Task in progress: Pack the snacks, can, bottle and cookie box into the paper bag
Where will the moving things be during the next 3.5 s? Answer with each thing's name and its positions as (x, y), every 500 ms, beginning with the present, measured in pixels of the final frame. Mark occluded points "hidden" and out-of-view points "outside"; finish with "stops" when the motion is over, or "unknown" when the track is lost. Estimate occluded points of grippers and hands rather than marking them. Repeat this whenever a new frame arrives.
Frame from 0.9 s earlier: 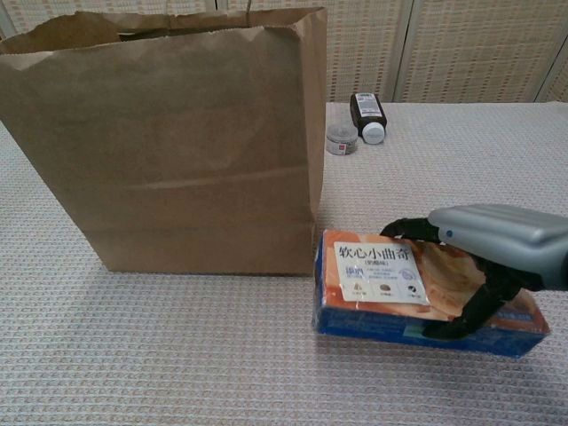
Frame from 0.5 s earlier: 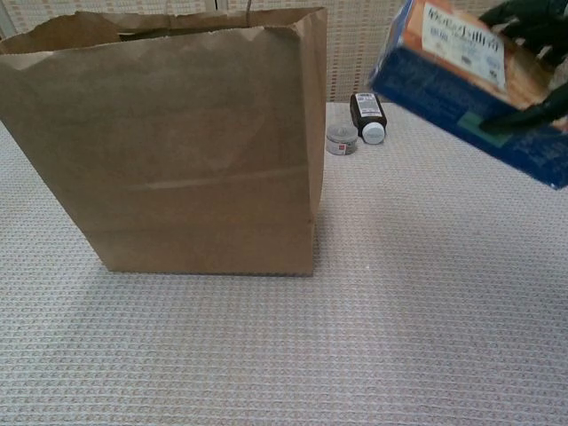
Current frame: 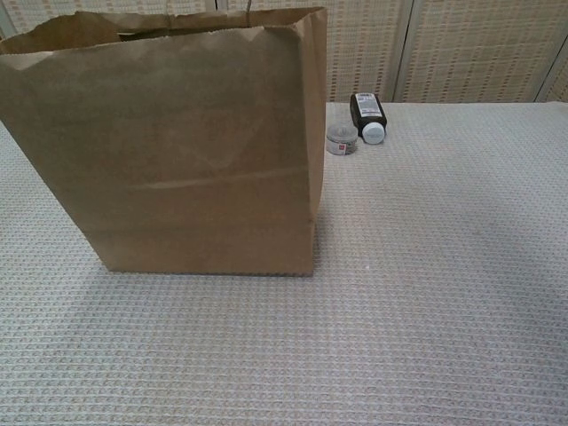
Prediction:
orange and blue cookie box: hidden hidden hidden (228, 3) (244, 0) hidden hidden hidden

